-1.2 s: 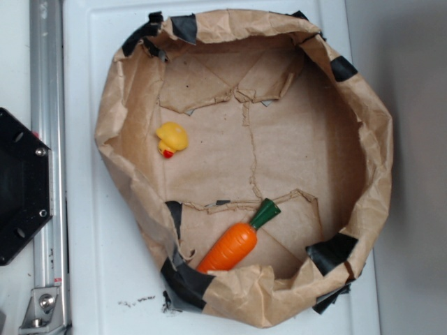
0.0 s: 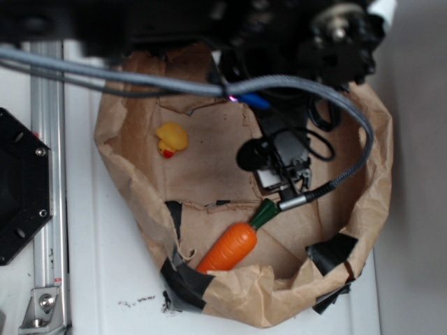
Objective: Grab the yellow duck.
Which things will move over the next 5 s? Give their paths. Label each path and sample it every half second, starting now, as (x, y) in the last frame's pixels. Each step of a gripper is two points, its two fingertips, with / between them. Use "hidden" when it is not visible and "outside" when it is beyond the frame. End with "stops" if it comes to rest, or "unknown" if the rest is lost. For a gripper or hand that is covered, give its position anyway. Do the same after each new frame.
yellow rubber duck: (172, 139) (172, 139) (172, 139) (172, 139) (172, 139) (172, 139) (170, 141) (170, 142) (172, 135) (171, 131) (170, 126)
robot's right gripper: (238, 88)/(268, 159) (201, 137)/(216, 199) (185, 127)/(198, 191) (185, 127)/(198, 191) (189, 128)/(201, 190) (186, 119)/(199, 179) (185, 132)/(196, 191) (187, 132)/(197, 190) (177, 98)/(193, 154) (175, 98)/(190, 152) (178, 107)/(188, 146)

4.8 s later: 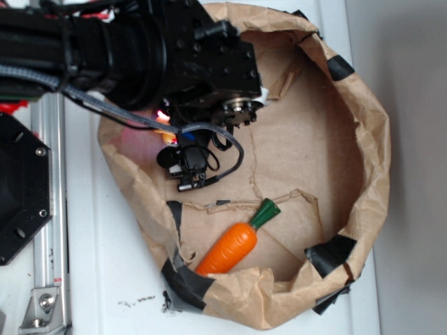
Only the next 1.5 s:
yellow rubber duck: (170, 128) (173, 122) (195, 118) (237, 126)
robot's right gripper: (176, 105)/(188, 149) (180, 106)/(189, 142) (206, 102)/(218, 144) (256, 108)/(267, 151)

